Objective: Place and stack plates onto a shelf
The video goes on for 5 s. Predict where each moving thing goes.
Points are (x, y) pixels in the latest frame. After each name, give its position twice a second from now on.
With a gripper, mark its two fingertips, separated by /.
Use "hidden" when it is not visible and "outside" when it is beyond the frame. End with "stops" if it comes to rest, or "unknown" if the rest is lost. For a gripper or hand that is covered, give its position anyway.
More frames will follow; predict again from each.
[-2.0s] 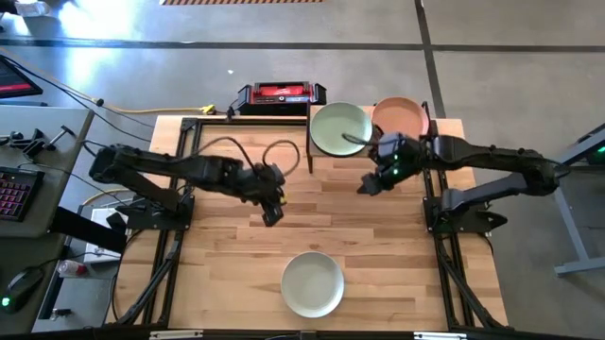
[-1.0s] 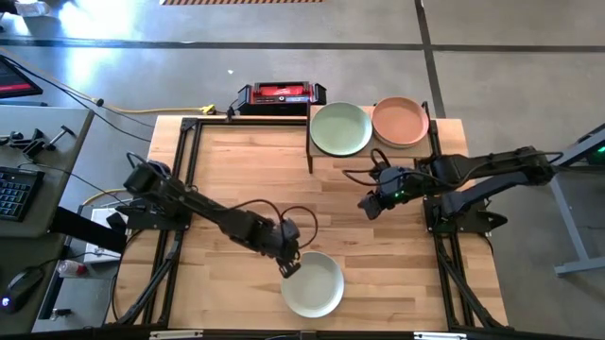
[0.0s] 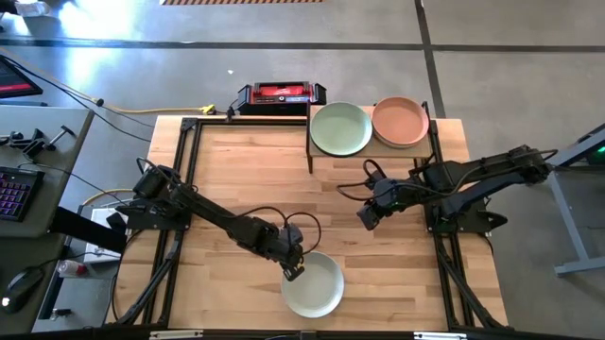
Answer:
white plate: (312, 284) (312, 284) (312, 284) (312, 284) (312, 284) (312, 284) (312, 284) (312, 289) (310, 289) (306, 284) (302, 270)
robot's left gripper: (292, 253)/(295, 259) (292, 252)/(295, 258) (291, 254)/(294, 259) (291, 255)/(294, 260) (291, 260)/(294, 265) (291, 260)/(294, 265) (289, 262)/(293, 267) (292, 265)/(294, 267) (295, 266)/(295, 266) (290, 256)/(290, 256) (271, 240)/(271, 240)
robot's right gripper: (358, 214)/(361, 211) (358, 213)/(361, 211) (358, 213)/(361, 211) (358, 213)/(361, 211) (358, 213)/(361, 211) (359, 213)/(361, 211) (359, 213)/(361, 211) (359, 213)/(361, 211) (359, 214)/(361, 211) (359, 223)/(362, 218) (346, 227)/(351, 221)

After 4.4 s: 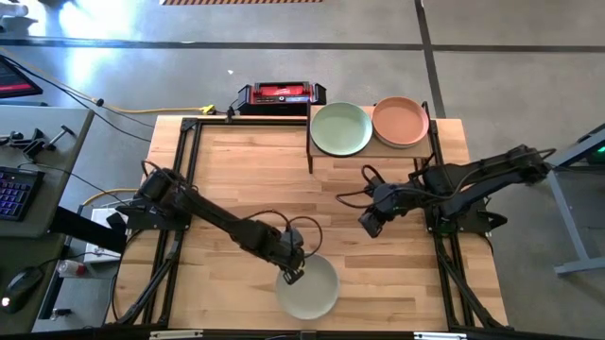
white plate: (307, 287) (303, 273) (299, 258) (301, 247) (306, 245) (307, 245) (309, 244) (308, 236) (307, 210) (316, 158) (332, 119)
robot's left gripper: (293, 260)/(293, 260) (274, 243)/(274, 243) (271, 230)/(271, 230) (283, 223)/(283, 223) (287, 220)/(287, 220) (286, 219)/(288, 221) (289, 221)/(293, 227) (286, 206)/(290, 212) (273, 179)/(275, 186) (255, 173)/(257, 181) (249, 175)/(251, 183)
robot's right gripper: (360, 220)/(362, 217) (350, 227)/(355, 221) (330, 226)/(335, 220) (327, 229)/(332, 222) (328, 227)/(330, 225) (329, 226)/(329, 225) (331, 225)/(331, 225) (333, 220)/(333, 220) (332, 204)/(332, 204) (343, 154)/(343, 154) (364, 109)/(364, 109)

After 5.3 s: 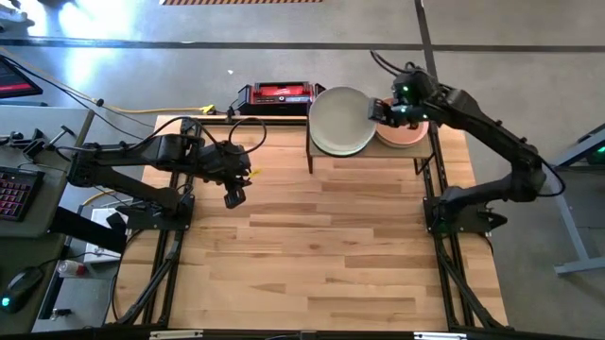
robot's left gripper: (249, 175)/(251, 182) (247, 174)/(250, 181) (247, 174)/(250, 181) (247, 174)/(250, 181) (247, 174)/(250, 181) (247, 174)/(250, 181) (247, 174)/(250, 182) (247, 174)/(250, 182) (247, 174)/(250, 181) (234, 178)/(235, 182) (230, 179)/(230, 184)

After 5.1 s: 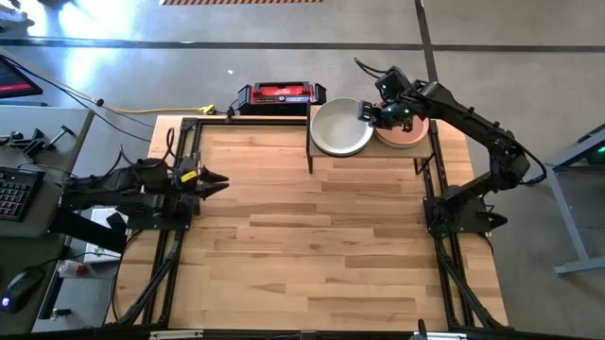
robot's left gripper: (229, 180)/(230, 184) (232, 185)/(232, 189) (238, 190)/(238, 194) stops
robot's right gripper: (369, 125)/(369, 125) (369, 125)/(369, 125) (369, 125)/(369, 125) (370, 124)/(370, 124) (370, 125)/(370, 125) (372, 128)/(372, 128) (369, 125)/(369, 125) (369, 125)/(370, 125) (366, 122)/(372, 123) (369, 114)/(375, 114) (371, 130)/(373, 125)

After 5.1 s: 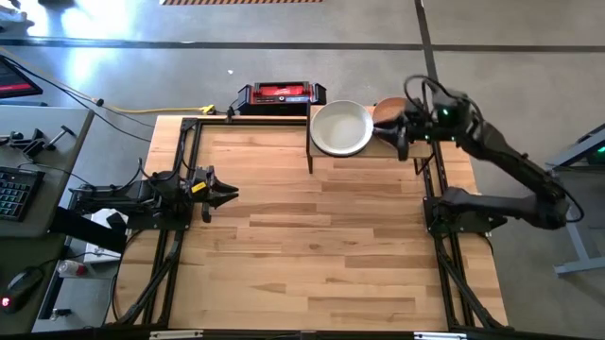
robot's right gripper: (373, 131)/(374, 125) (380, 150)/(381, 144) (390, 156)/(392, 148) (388, 166)/(391, 156) (389, 169)/(392, 157) (385, 178)/(388, 168) (382, 182)/(384, 171) (381, 191)/(382, 180) stops

